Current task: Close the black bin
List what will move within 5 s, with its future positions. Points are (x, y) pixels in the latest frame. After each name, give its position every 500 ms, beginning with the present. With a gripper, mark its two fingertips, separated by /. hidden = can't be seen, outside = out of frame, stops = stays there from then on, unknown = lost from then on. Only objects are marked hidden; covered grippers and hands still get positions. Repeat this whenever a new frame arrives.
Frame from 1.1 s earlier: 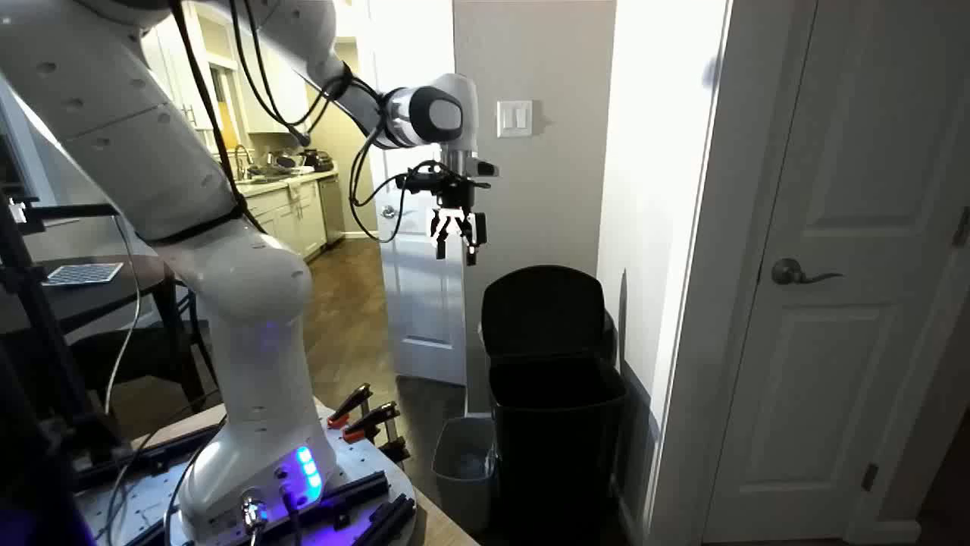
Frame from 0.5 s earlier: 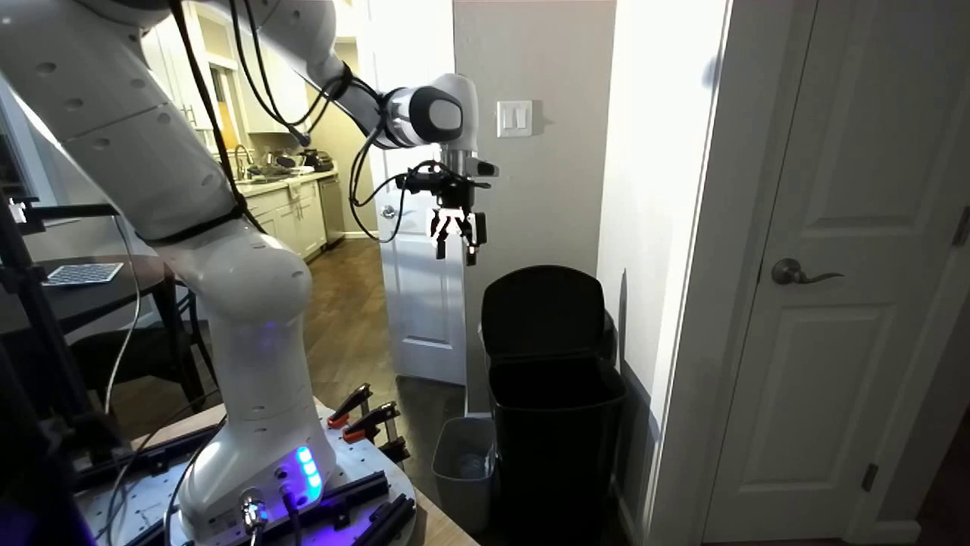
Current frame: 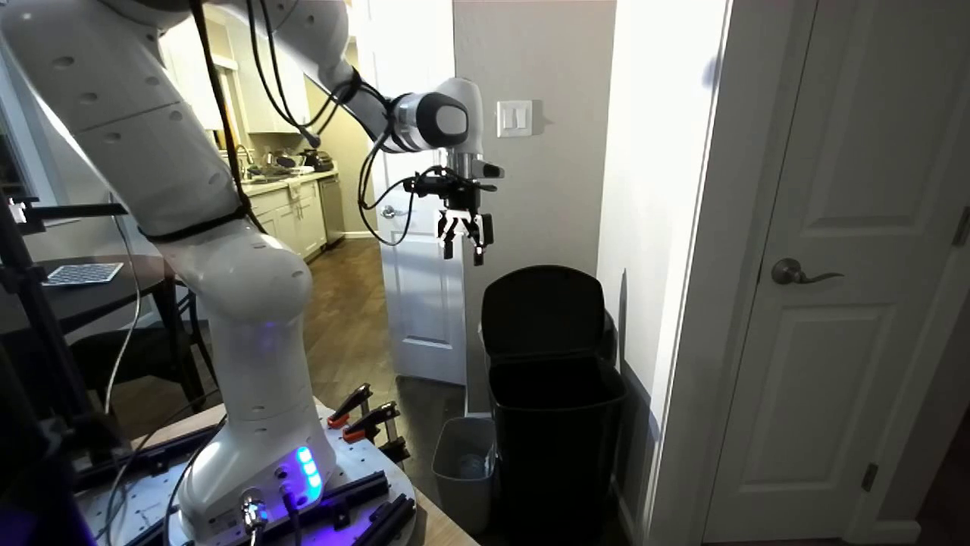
gripper: (478, 266)/(450, 260) (501, 258)/(475, 252) (516, 244)/(493, 238) (521, 242)/(501, 236) (522, 241)/(502, 235) (523, 240)/(502, 234) (534, 242)/(515, 235) (537, 251)/(519, 245) (538, 262)/(521, 254) (539, 272)/(524, 263) (541, 273)/(527, 264)

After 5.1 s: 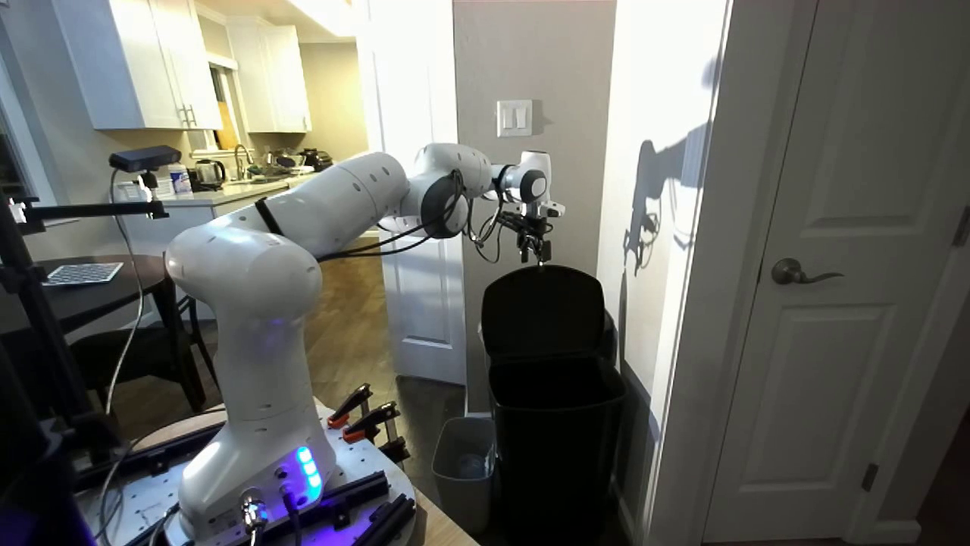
black bin lid: (543, 312) (543, 312) (544, 312) (544, 314) (544, 313) (543, 313) (543, 312) (544, 313) (547, 320) (551, 345) (555, 369)

